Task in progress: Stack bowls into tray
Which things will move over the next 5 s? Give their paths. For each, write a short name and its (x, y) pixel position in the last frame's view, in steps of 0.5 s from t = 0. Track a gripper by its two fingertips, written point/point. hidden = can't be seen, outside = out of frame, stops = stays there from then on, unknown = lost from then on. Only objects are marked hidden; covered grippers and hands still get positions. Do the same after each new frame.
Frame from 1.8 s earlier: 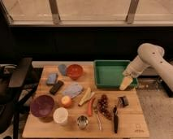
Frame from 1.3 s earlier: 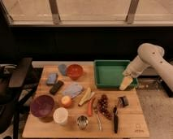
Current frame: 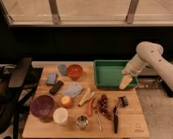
red bowl: (75, 72) (75, 72) (75, 72) (75, 72) (75, 72) (75, 72) (75, 72) (75, 72) (75, 72) (76, 68) (67, 68)
robot's right gripper: (121, 89)/(123, 75) (106, 84)/(106, 68) (91, 81)/(89, 66) (91, 81)/(89, 66) (88, 81)/(86, 66) (76, 81)/(74, 67) (74, 84)/(72, 70) (74, 84)/(72, 75) (75, 77)/(75, 76) (78, 75)/(78, 74) (75, 73)/(75, 72)

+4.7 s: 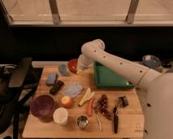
red bowl: (76, 66) (61, 70) (50, 73) (48, 75) (40, 87) (33, 99) (33, 104) (39, 106) (41, 110) stops
robot's right gripper: (78, 73)/(78, 72) (70, 75)/(69, 74) (55, 81)/(54, 80) (55, 81)/(54, 80) (47, 94)/(46, 93) (39, 107)/(39, 106) (41, 116)/(37, 108) (47, 122)/(38, 104) (47, 122)/(38, 104) (46, 124)/(37, 105) (44, 128)/(36, 109)

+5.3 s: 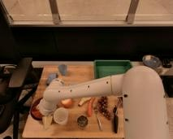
red bowl: (41, 111) (41, 110) (41, 109) (44, 102) (52, 95) (65, 87) (78, 77) (80, 73) (91, 69) (103, 67) (109, 67)
purple bowl: (42, 109) (42, 109) (42, 108) (45, 102) (53, 95) (66, 86) (78, 77) (81, 73) (91, 69) (104, 67) (109, 68)
robot's right gripper: (45, 129)/(37, 110) (44, 128)/(39, 115) (42, 122)/(41, 119) (43, 115)/(42, 114) (50, 107)/(50, 106) (65, 99)/(65, 98) (77, 85)/(77, 84) (79, 82)/(79, 81) (88, 78)/(88, 77) (104, 75)/(104, 74) (105, 78)/(106, 71)

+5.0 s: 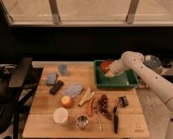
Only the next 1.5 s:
red bowl: (109, 67) (108, 72) (108, 74) (108, 76)
purple bowl: (109, 68) (108, 72) (108, 75) (108, 76)
robot's right gripper: (105, 78)/(106, 71) (104, 84)/(105, 71) (103, 84)/(105, 71) (106, 78)/(107, 63)

